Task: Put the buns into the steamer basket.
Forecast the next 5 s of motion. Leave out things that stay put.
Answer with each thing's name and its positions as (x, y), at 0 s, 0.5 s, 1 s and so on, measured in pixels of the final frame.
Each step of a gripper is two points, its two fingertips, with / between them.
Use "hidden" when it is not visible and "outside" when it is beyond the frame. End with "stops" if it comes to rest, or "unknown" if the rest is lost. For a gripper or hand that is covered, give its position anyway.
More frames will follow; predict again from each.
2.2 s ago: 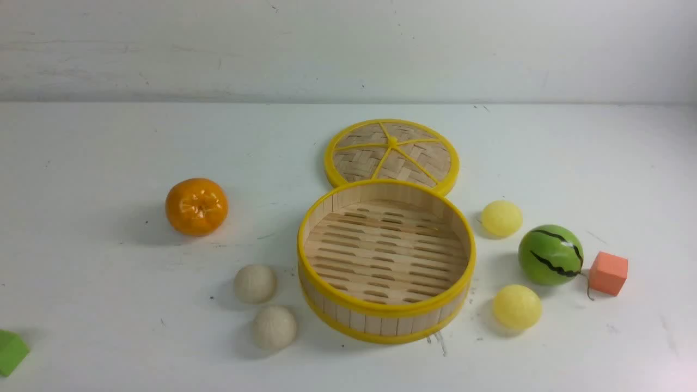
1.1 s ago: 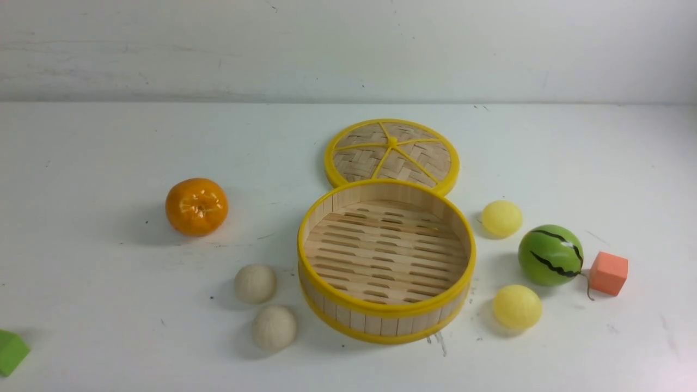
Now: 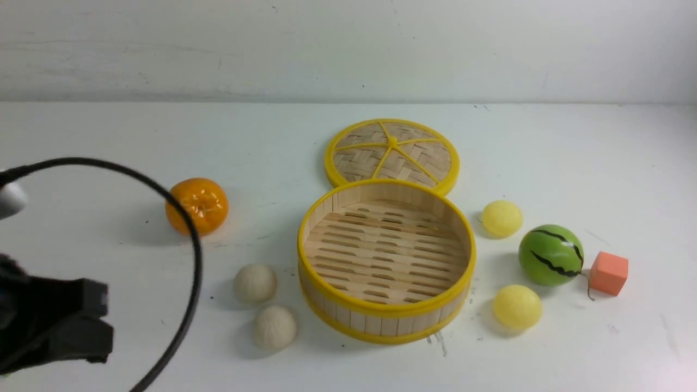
white bun: (274, 328) (274, 328) (274, 328) (274, 328) (274, 329) (273, 331) (311, 307) (357, 278) stops
robot's left gripper: (101, 344)/(101, 344) (271, 333)/(271, 333) (269, 306)/(282, 311) (265, 311)/(285, 321) (267, 311)/(286, 320) (269, 315)/(285, 323) (307, 251)/(308, 251) (359, 272)/(361, 273) (292, 206)/(325, 221) (244, 255)/(261, 260) (245, 262)/(267, 269)

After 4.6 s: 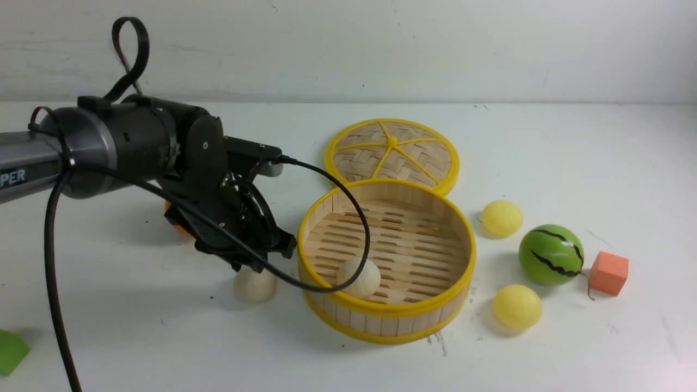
white bun: (255, 283) (255, 285) (288, 253) (340, 218) (345, 240) stops
robot's left gripper: (244, 259)/(264, 265) (247, 267)/(267, 273) (260, 250)/(260, 250) (346, 220)/(348, 221) (327, 168)/(354, 174) (260, 206)/(260, 206) (135, 340)/(135, 340) (131, 364)/(131, 364) stops
robot's right gripper: outside outside outside outside outside outside outside outside outside (551, 297)/(559, 296) (503, 287)/(525, 284)

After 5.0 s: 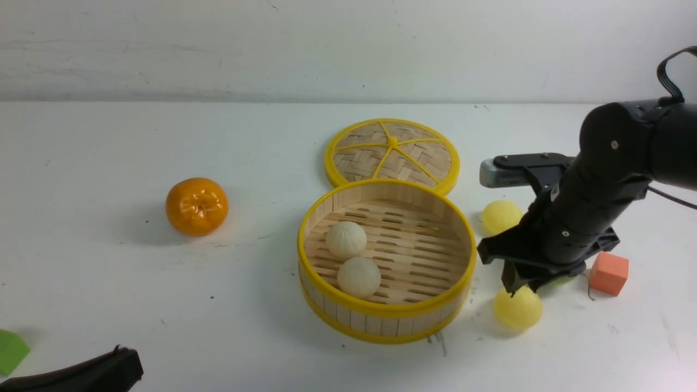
yellow bun: (517, 308) (518, 308) (517, 310) (517, 310) (484, 298) (450, 286) (417, 273) stops
yellow bun: (502, 219) (502, 219) (502, 219) (502, 219) (502, 219) (502, 219) (502, 219) (502, 219) (504, 213) (508, 204) (442, 217)
robot's right gripper: (503, 287)/(525, 284) (507, 290)/(529, 287) (508, 298)/(527, 296) (516, 298)/(518, 298) (514, 250)/(516, 250) (420, 250)/(422, 250) (436, 211)/(475, 206) (502, 205)/(518, 206) (491, 211)/(508, 212) (503, 204)/(504, 204) (412, 203)/(414, 203)

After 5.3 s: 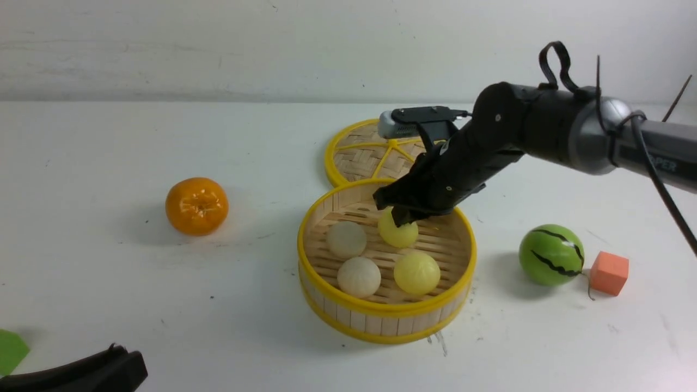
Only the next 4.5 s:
robot's left gripper: (124, 361)/(138, 366) (123, 361)/(139, 367) (123, 361)/(139, 367) (123, 361)/(139, 368) (124, 365)/(142, 372) (124, 366)/(143, 374) (99, 336)/(119, 343) outside outside outside
robot's right gripper: (393, 219)/(401, 217) (441, 183)/(474, 180) (631, 310)/(631, 310) outside outside outside stops

